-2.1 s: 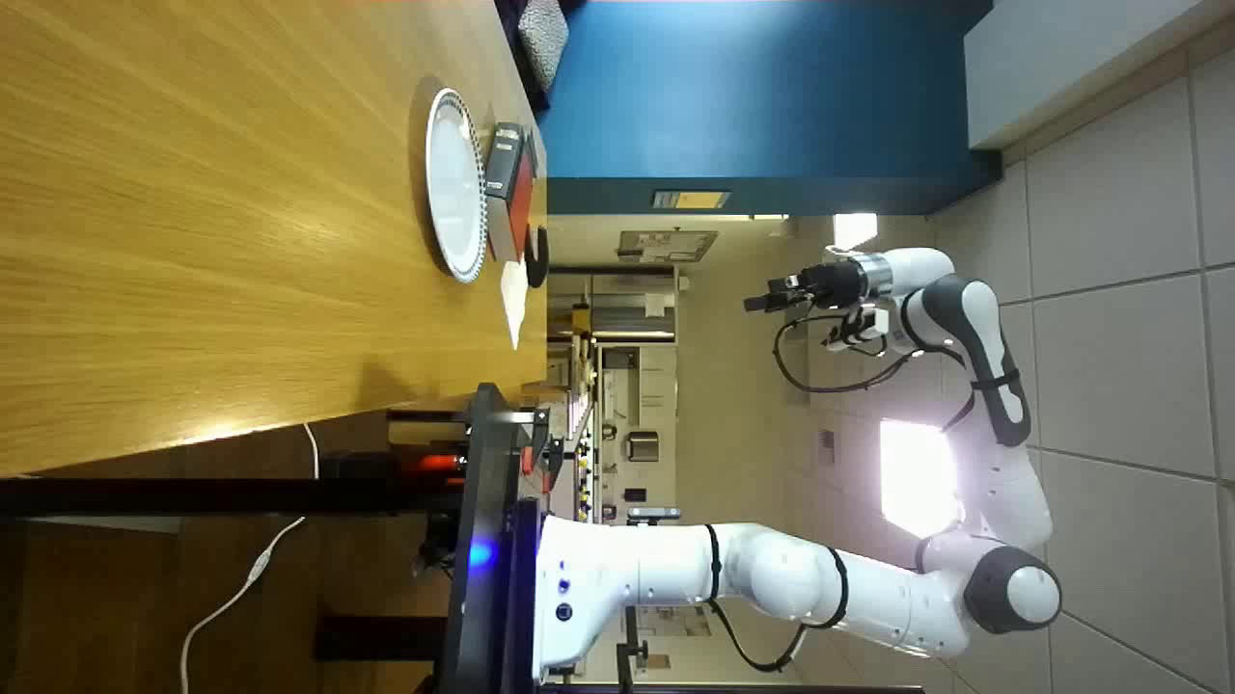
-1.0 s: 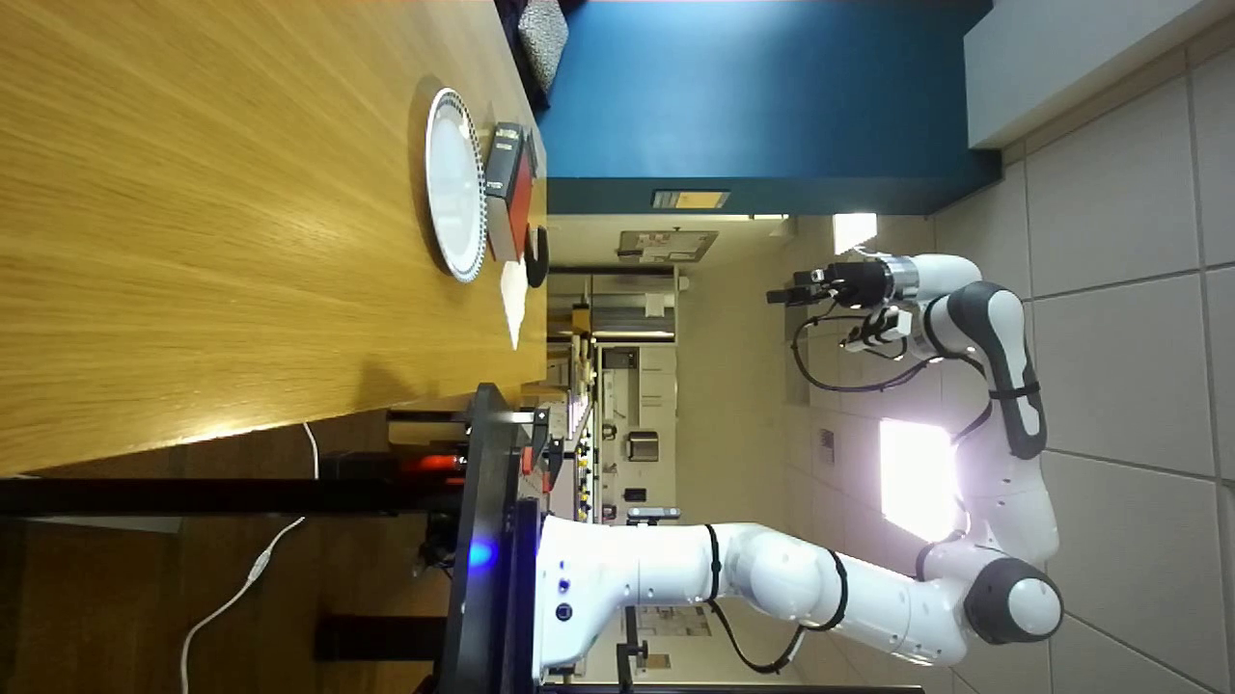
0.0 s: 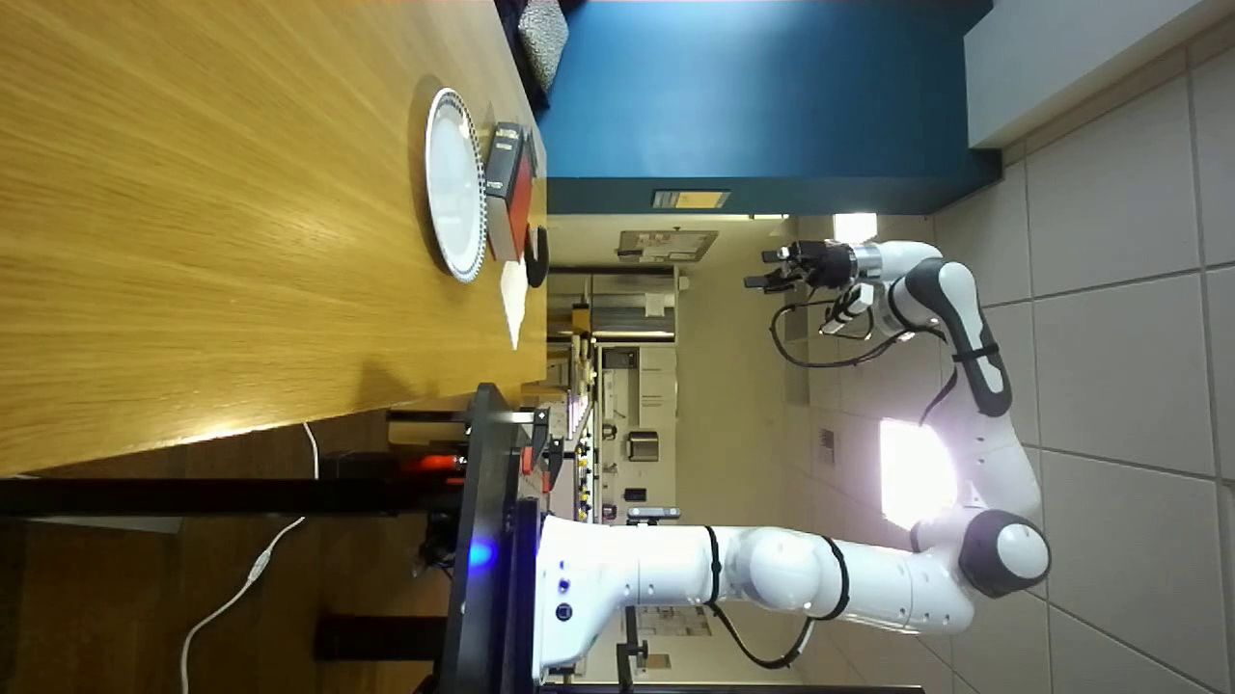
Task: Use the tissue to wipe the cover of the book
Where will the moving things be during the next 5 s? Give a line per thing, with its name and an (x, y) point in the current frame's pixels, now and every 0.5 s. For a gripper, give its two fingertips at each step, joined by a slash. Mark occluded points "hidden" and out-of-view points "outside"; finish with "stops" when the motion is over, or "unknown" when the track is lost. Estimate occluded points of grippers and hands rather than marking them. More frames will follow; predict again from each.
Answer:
gripper: (746, 279)/(763, 256) (731, 263)/(744, 236) (720, 263)/(730, 235) (696, 261)/(703, 233) (672, 267)/(676, 238) (651, 271)/(654, 242) (624, 270)/(625, 241) (590, 277)/(589, 248) (562, 284)/(560, 256) (541, 295)/(537, 266) (524, 298)/(520, 271)

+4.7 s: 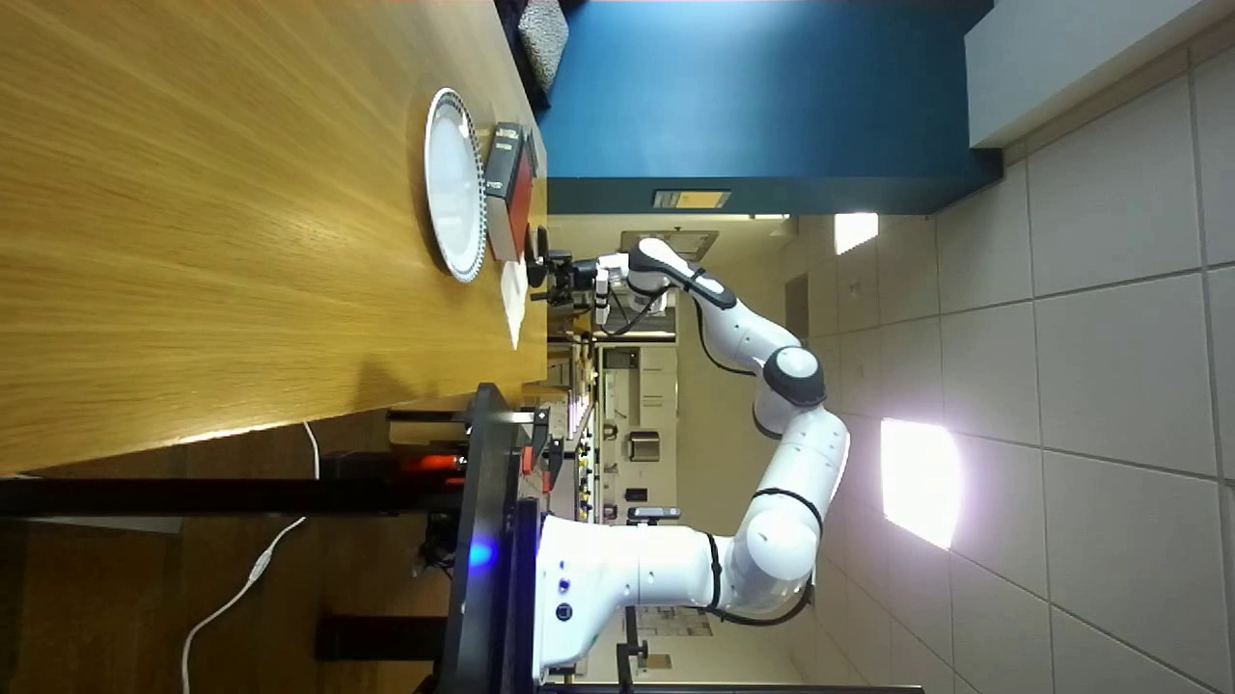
white tissue: (513, 297) (516, 294) (519, 291) (521, 288) (551, 272) (603, 253) (643, 231) (636, 202) (605, 187) (574, 192) (558, 196)
gripper: (533, 296)/(529, 268) (519, 300)/(515, 273) (513, 292)/(511, 281) (512, 286)/(512, 285) (543, 274)/(543, 274) (596, 260)/(596, 260) (640, 232)/(640, 232) (628, 201)/(628, 201) (590, 187)/(590, 187) (569, 197)/(569, 197) (560, 202)/(560, 202)

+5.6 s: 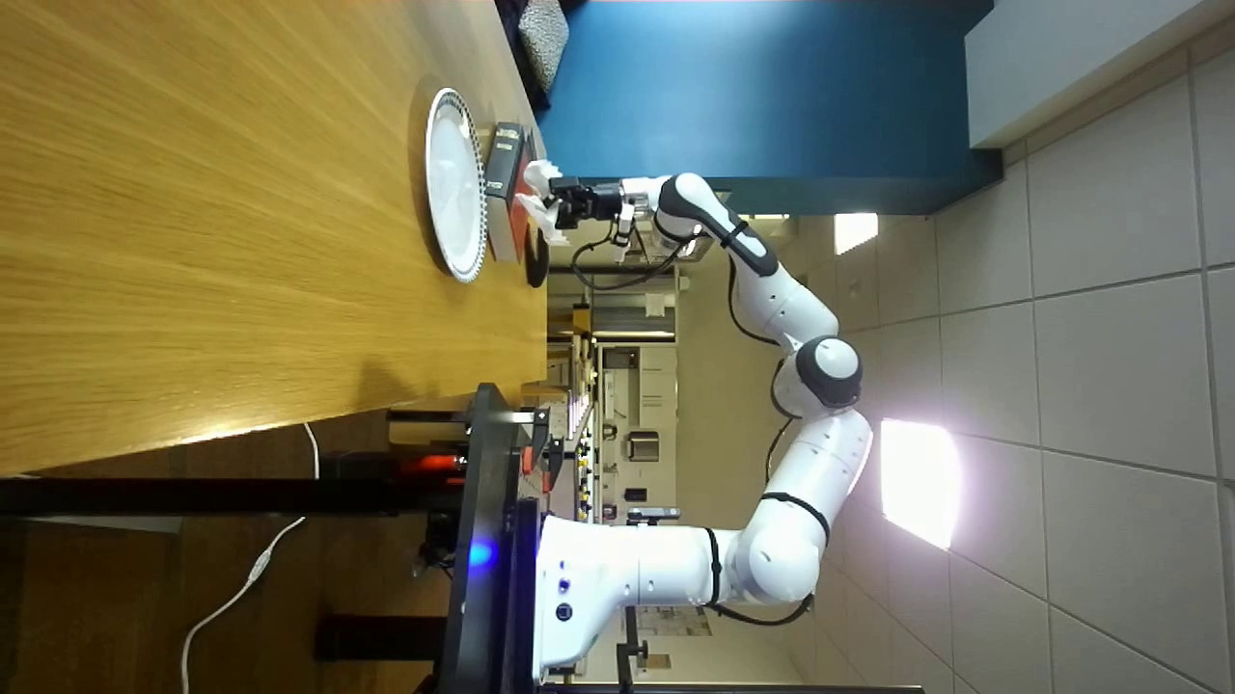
white tissue: (538, 200) (529, 208) (527, 206) (514, 176) (511, 178) (525, 206) (529, 201) (526, 181) (531, 179) (538, 197) (532, 177)
gripper: (535, 206)/(535, 206) (515, 212)/(515, 212) (511, 212)/(511, 212) (504, 181)/(504, 181) (501, 180)/(501, 180) (513, 213)/(513, 213) (515, 211)/(515, 211) (510, 183)/(510, 183) (521, 186)/(521, 186) (528, 203)/(528, 203) (517, 179)/(517, 179)

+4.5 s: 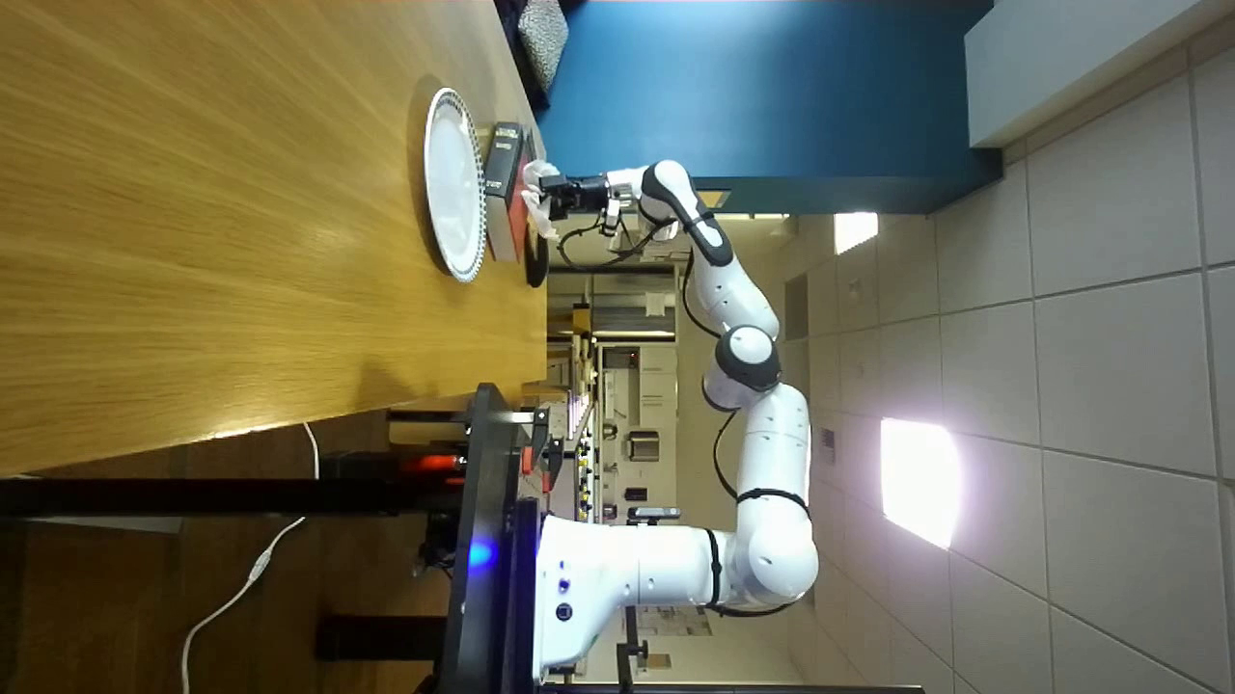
white tissue: (538, 199) (532, 176) (531, 166) (533, 182) (532, 179) (529, 165) (531, 181) (534, 196) (529, 183) stops
gripper: (528, 203)/(528, 203) (517, 177)/(517, 177) (518, 168)/(518, 168) (517, 188)/(517, 188) (515, 183)/(515, 183) (511, 170)/(511, 170) (516, 188)/(516, 188) (514, 199)/(514, 199) (513, 190)/(513, 190) (508, 189)/(508, 189) (518, 186)/(518, 186)

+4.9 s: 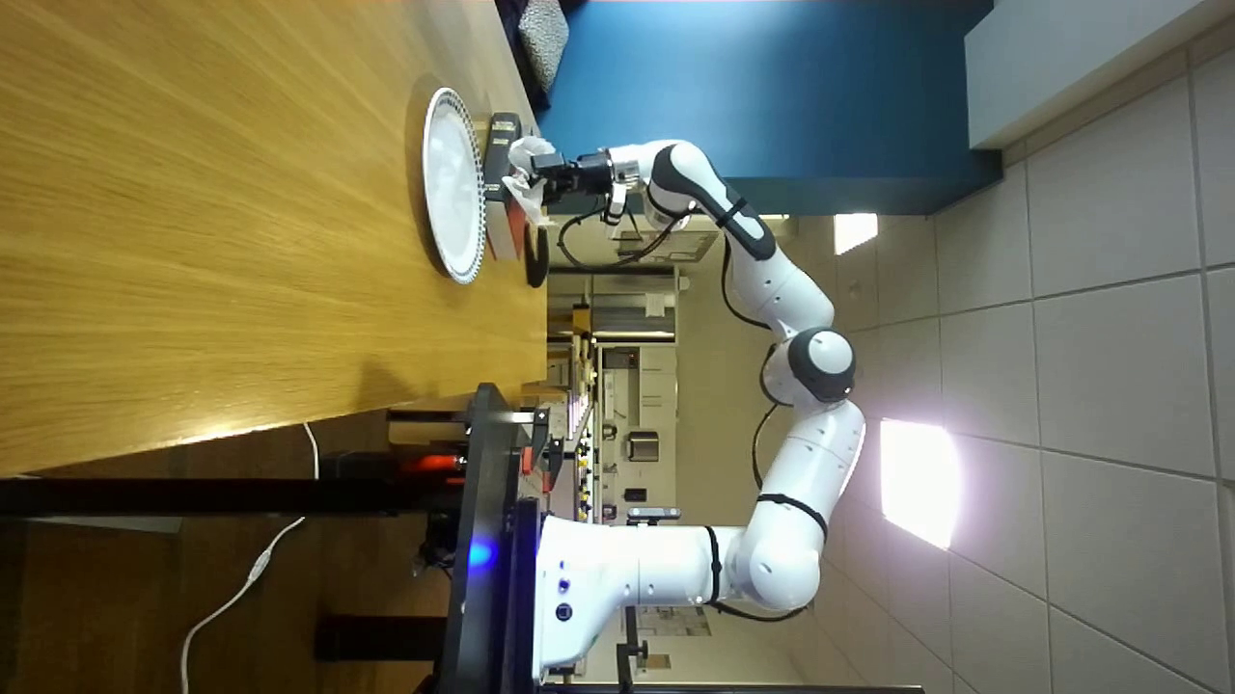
white tissue: (525, 179) (567, 201) (617, 231) (651, 283) (645, 343) (559, 396) (539, 417) stops
gripper: (514, 185)/(514, 185) (552, 204)/(552, 204) (599, 234)/(599, 234) (641, 282)/(641, 281) (667, 348)/(672, 334) (676, 365)/(686, 341) stops

